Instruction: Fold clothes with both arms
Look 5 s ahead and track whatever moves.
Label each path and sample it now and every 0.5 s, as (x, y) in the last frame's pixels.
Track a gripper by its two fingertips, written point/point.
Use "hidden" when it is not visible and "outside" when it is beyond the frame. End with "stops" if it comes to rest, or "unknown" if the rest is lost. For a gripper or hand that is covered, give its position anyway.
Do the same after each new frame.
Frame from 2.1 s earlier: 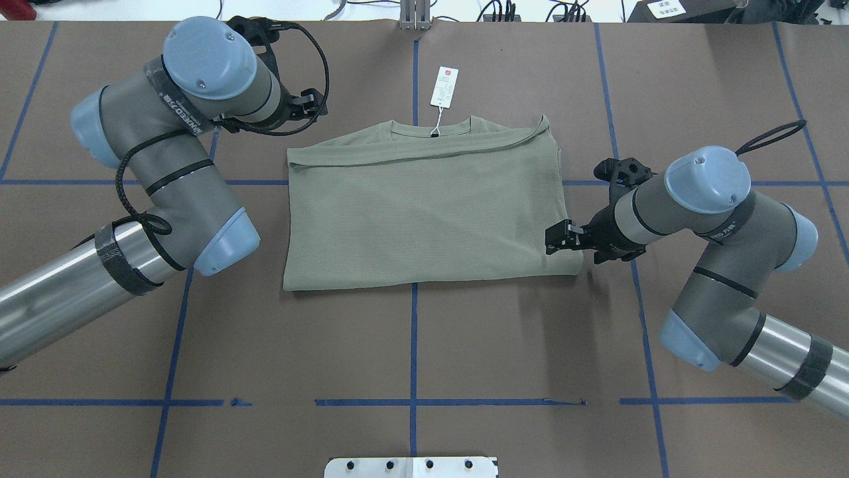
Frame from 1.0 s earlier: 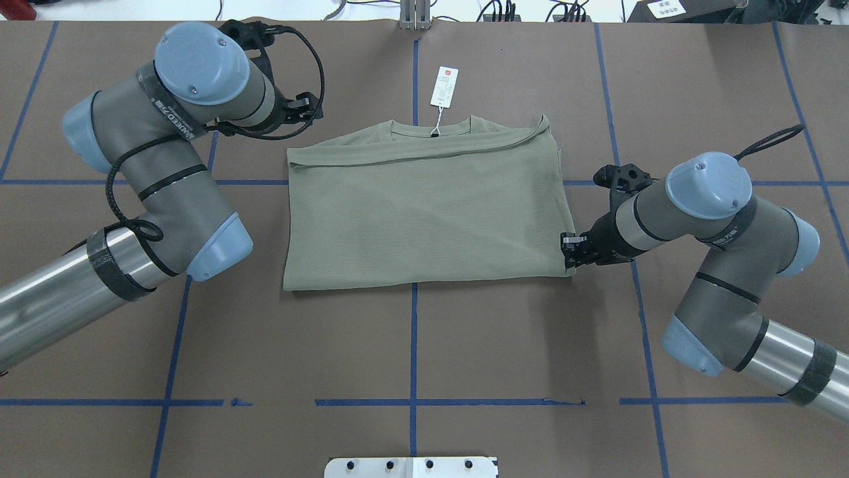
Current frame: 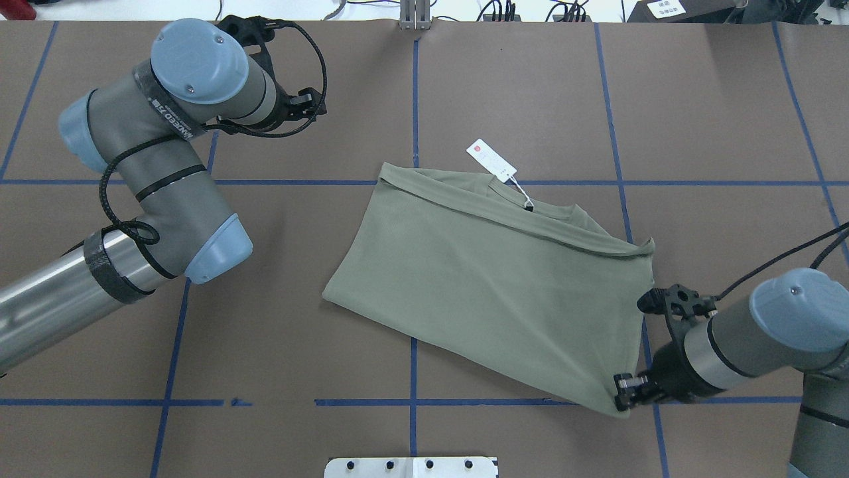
olive green T-shirt with tag: (501, 281) (512, 300) (523, 318) (534, 337) (535, 337) (535, 337) (535, 337) (522, 325) (491, 296) (460, 267) (440, 241)
robot's left gripper: (259, 126)/(310, 116) (262, 128)/(313, 117) (290, 184)/(342, 174) (331, 287)/(380, 270) (344, 325)/(387, 305) (349, 326)/(383, 310) (363, 320)/(370, 317) (354, 287)/(356, 286) (324, 217)/(326, 216) (323, 155)/(325, 155) (351, 111)/(353, 111)
robot's right gripper: (616, 397)/(618, 397) outside (602, 441)/(647, 440) (600, 328)/(647, 336) (604, 308)/(649, 318) (604, 307)/(650, 317) (605, 306)/(651, 317) (606, 304)/(651, 315) (609, 297)/(654, 309) (608, 293)/(653, 305) (609, 290)/(655, 303)

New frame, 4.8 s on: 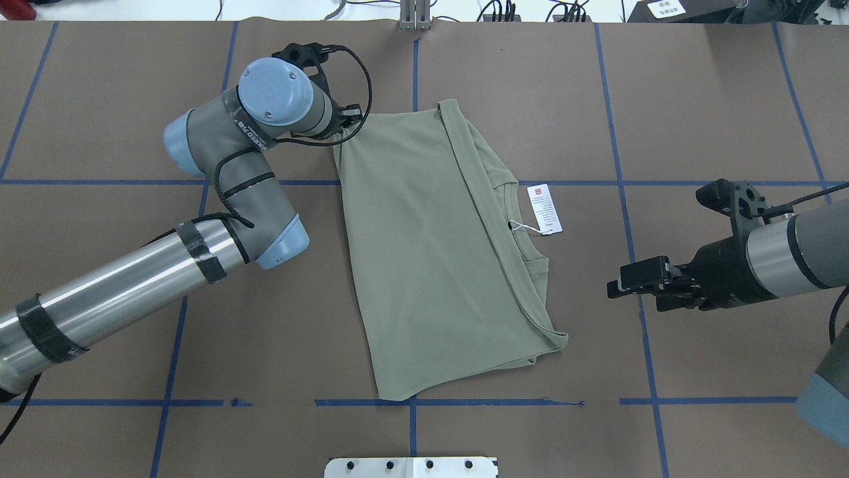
olive green T-shirt with tag: (442, 250) (439, 232) stops
robot's left gripper: (337, 126)/(339, 126) (369, 96)/(370, 96) (359, 86)/(384, 81) (321, 87)/(363, 78) (293, 109)/(337, 99) (276, 123)/(325, 113) (277, 137)/(326, 127) (275, 157)/(324, 148) stops
robot's right gripper: (609, 291)/(654, 303) (611, 288)/(657, 301) (612, 285)/(658, 298) (601, 278)/(646, 288) (564, 270)/(613, 273) (494, 284)/(546, 276) (481, 302)/(529, 285) (483, 323)/(525, 304) (495, 329)/(523, 316) (503, 325)/(517, 319) (504, 325)/(516, 320)

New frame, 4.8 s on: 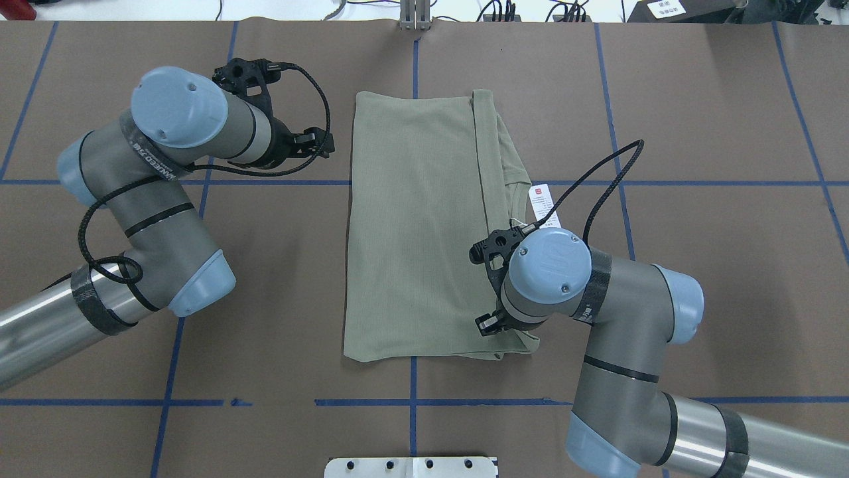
robot's right gripper: (504, 325)/(516, 319) (505, 325)/(517, 319) (515, 322)/(516, 322) (525, 319)/(525, 319) (550, 322)/(551, 322) (561, 320)/(569, 317) (530, 285)/(570, 272) (502, 236)/(548, 221) (499, 211)/(541, 195) (501, 204)/(543, 188) (505, 203)/(547, 187)

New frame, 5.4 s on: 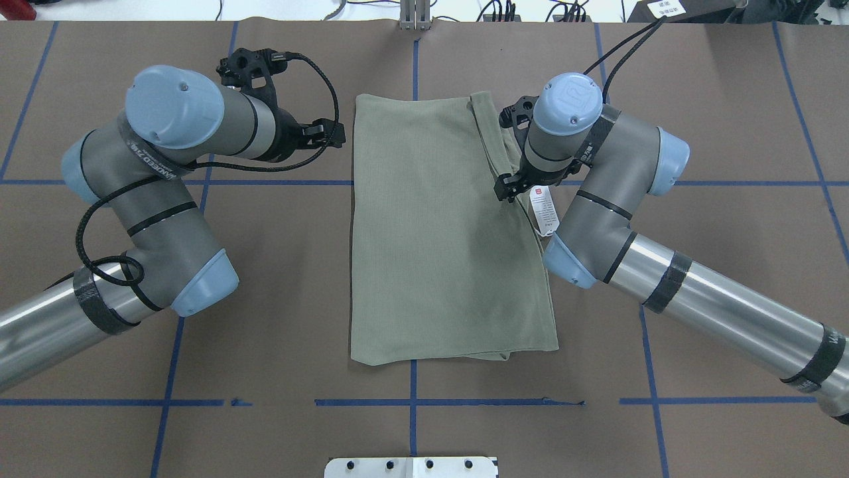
robot's left gripper: (289, 149)/(337, 141) (291, 151)/(339, 143) (290, 151)/(338, 143) (289, 152)/(337, 144) (289, 151)/(337, 144) (291, 151)/(338, 143) (291, 151)/(338, 143) (295, 156)/(343, 148) (320, 225)/(365, 210) (338, 301)/(383, 280) (336, 339)/(382, 318)
robot's right gripper: (512, 197)/(553, 182) (535, 184)/(576, 168) (522, 164)/(564, 148) (496, 152)/(536, 137) (497, 155)/(537, 140) (503, 152)/(543, 137) (525, 138)/(565, 124) (519, 131)/(560, 117) (524, 154)/(566, 141) (532, 196)/(577, 188) (539, 210)/(584, 204)

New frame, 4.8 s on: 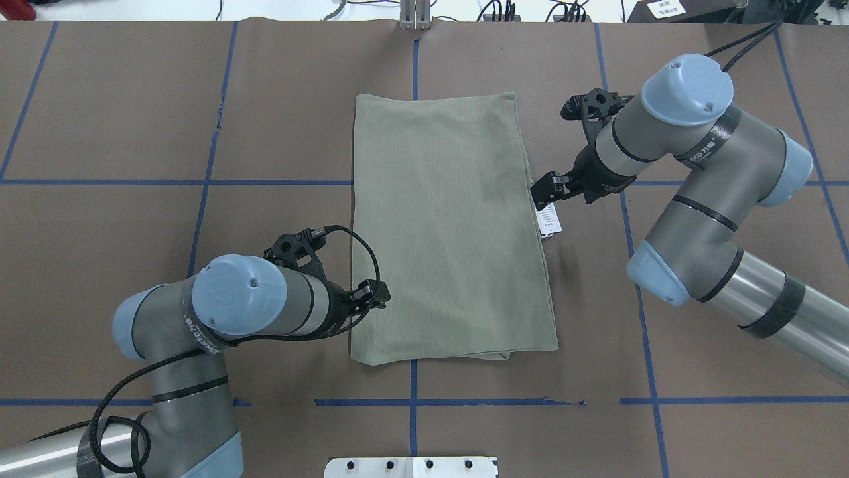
robot's left gripper: (335, 325)/(381, 304) (337, 348)/(382, 326) (345, 349)/(382, 330) (351, 349)/(380, 335) (356, 352)/(383, 339) (365, 348)/(379, 342) (375, 345)/(378, 344) stops
robot's right gripper: (538, 207)/(583, 200) (538, 213)/(583, 207) (537, 215)/(582, 209) (537, 216)/(582, 209) (538, 216)/(583, 209) (538, 216)/(583, 209) (531, 230)/(577, 227) (495, 275)/(544, 283) (496, 322)/(541, 347) (508, 333)/(550, 366) (508, 339)/(550, 372)

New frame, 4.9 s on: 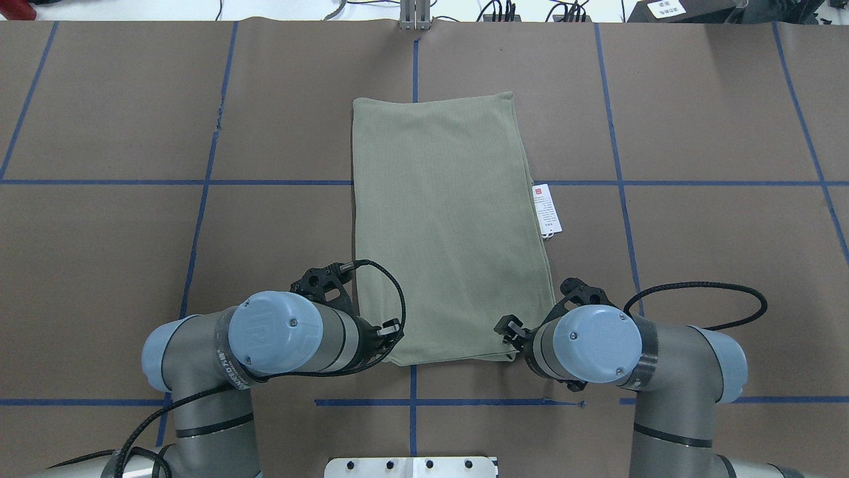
olive green T-shirt with tag: (450, 232) (449, 233) (449, 233) (448, 234) (448, 234) (448, 234) (447, 234) (446, 235) (443, 241) (433, 288) (427, 313)
robot's left gripper: (381, 348)/(384, 346) (380, 348)/(383, 346) (380, 348)/(384, 347) (381, 350)/(384, 349) (381, 351)/(384, 350) (381, 352)/(384, 350) (380, 352)/(384, 351) (380, 352)/(384, 351) (372, 358)/(375, 356) (356, 407)/(360, 406) (349, 435)/(353, 433)
robot's right gripper: (508, 339)/(551, 371) (493, 338)/(536, 371) (495, 336)/(537, 368) (497, 335)/(539, 366) (499, 337)/(539, 367) (502, 342)/(531, 363) (505, 346)/(518, 356) (502, 343)/(504, 344) (493, 345)/(495, 347) (476, 393)/(479, 394) (483, 418)/(485, 420)

